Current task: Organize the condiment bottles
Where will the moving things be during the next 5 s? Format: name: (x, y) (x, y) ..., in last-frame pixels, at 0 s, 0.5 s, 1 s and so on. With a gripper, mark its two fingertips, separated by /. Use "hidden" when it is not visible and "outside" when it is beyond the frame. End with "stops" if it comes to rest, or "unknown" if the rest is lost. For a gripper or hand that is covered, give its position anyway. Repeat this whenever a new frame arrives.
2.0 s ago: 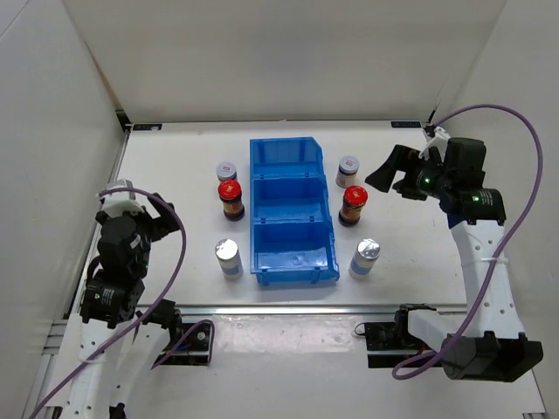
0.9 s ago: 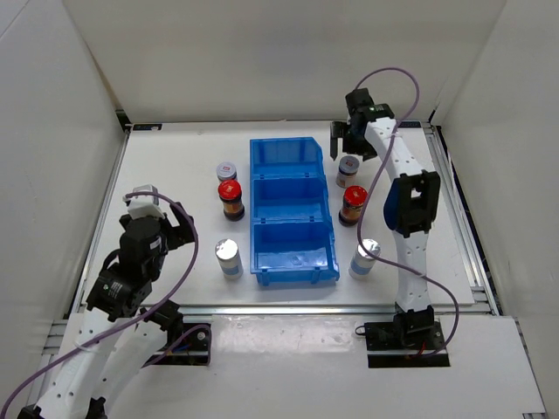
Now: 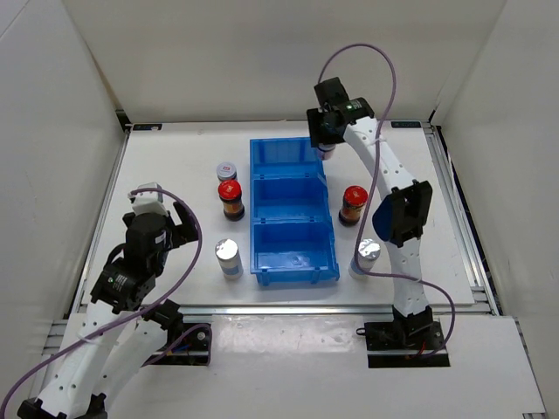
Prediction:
small white-lidded jar: (327, 145) (309, 158) stops
small white-lidded jar: (227, 176) (227, 176) (227, 176) (227, 176) (227, 176) (227, 176) (227, 176) (227, 176) (225, 167) (272, 141) (273, 157)
robot's left gripper: (160, 225)/(192, 218) (161, 225)/(193, 218) (162, 226)/(194, 219) (174, 151)/(203, 143) (215, 167)/(239, 165) (218, 165)/(243, 165) (215, 167)/(240, 167) (219, 175)/(239, 174) (213, 164)/(233, 162) (260, 119)/(281, 120) (264, 161)/(283, 163)
robot's right gripper: (317, 145)/(337, 142) (300, 161)/(318, 158) (297, 160)/(323, 155) (335, 129)/(367, 129) (350, 190)/(383, 188) (353, 205)/(386, 203) (354, 212)/(386, 211) (357, 216)/(389, 214) (359, 221)/(391, 219) (357, 224)/(390, 222) (357, 228)/(389, 226)

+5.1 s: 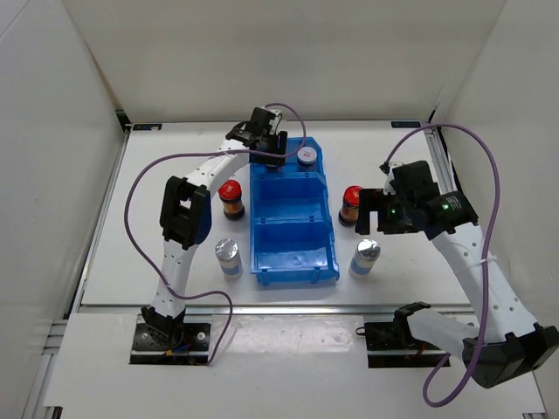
red-lidded sauce jar: (352, 206) (352, 206) (353, 206) (356, 199) (329, 189) (311, 197) stops
red-lidded sauce jar: (231, 200) (231, 200) (231, 200) (231, 200) (231, 200) (231, 200) (231, 200) (235, 199) (243, 183) (269, 176) (274, 198)
robot's left gripper: (264, 161)/(283, 163) (254, 149)/(280, 150) (197, 163)/(229, 165) (182, 192)/(213, 192) (191, 194)/(221, 193) (201, 190)/(230, 189) (216, 192)/(243, 191) (224, 191)/(246, 191) (223, 158)/(246, 159) (262, 168)/(284, 173) (261, 191)/(282, 195)
robot's right gripper: (357, 229)/(389, 227) (349, 224)/(380, 225) (342, 202)/(371, 203) (348, 197)/(370, 197) (310, 178)/(334, 173) (300, 198)/(321, 194) (298, 182)/(327, 178) (332, 167)/(367, 165) (341, 191)/(377, 189) (344, 194)/(379, 192) (350, 209)/(385, 207)

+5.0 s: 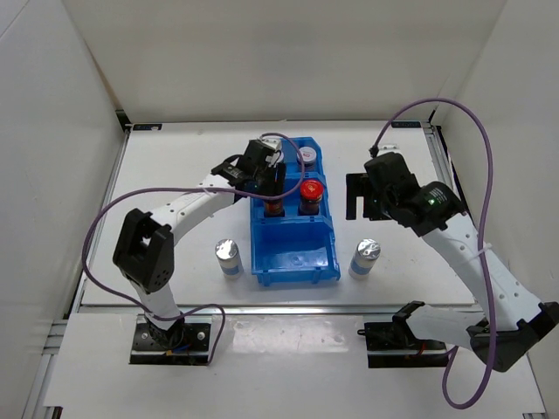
silver-capped shaker with blue label: (364, 258) (364, 258) (364, 258) (363, 255) (334, 225) (315, 239) stops
silver-capped shaker with blue label: (229, 258) (229, 258) (229, 258) (229, 258) (229, 258) (229, 258) (229, 258) (231, 254) (246, 222) (262, 227) (273, 245)
robot's left gripper: (261, 191)/(282, 194) (261, 186)/(288, 190) (246, 154)/(277, 158) (209, 210)/(240, 212) (202, 220)/(232, 221) (206, 226)/(235, 228) (212, 237)/(241, 240) (219, 246)/(240, 248) (225, 200)/(248, 201) (259, 221)/(281, 226) (265, 228)/(290, 234)
robot's right gripper: (350, 209)/(385, 207) (351, 229)/(386, 231) (346, 247)/(380, 250) (352, 257)/(375, 260) (329, 228)/(351, 229) (308, 243)/(329, 240) (295, 235)/(327, 231) (315, 205)/(350, 205) (334, 205)/(371, 206) (342, 211)/(379, 212) (341, 219)/(378, 217)

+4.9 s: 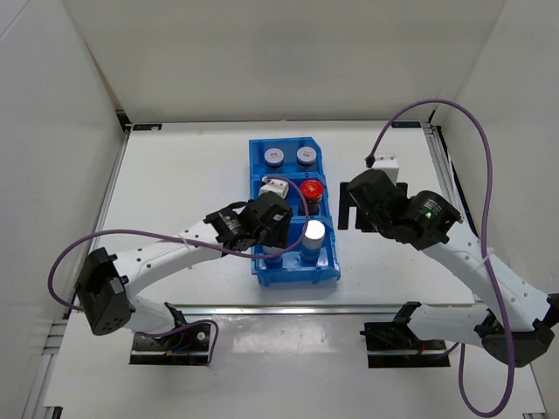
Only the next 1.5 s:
robot's left gripper: (265, 231)/(286, 236) (264, 212)/(294, 218) (187, 194)/(223, 199) (160, 201)/(194, 201)
robot's right gripper: (344, 216)/(381, 216) (334, 224)/(369, 217) (362, 222)/(401, 217) (366, 210)/(405, 205)

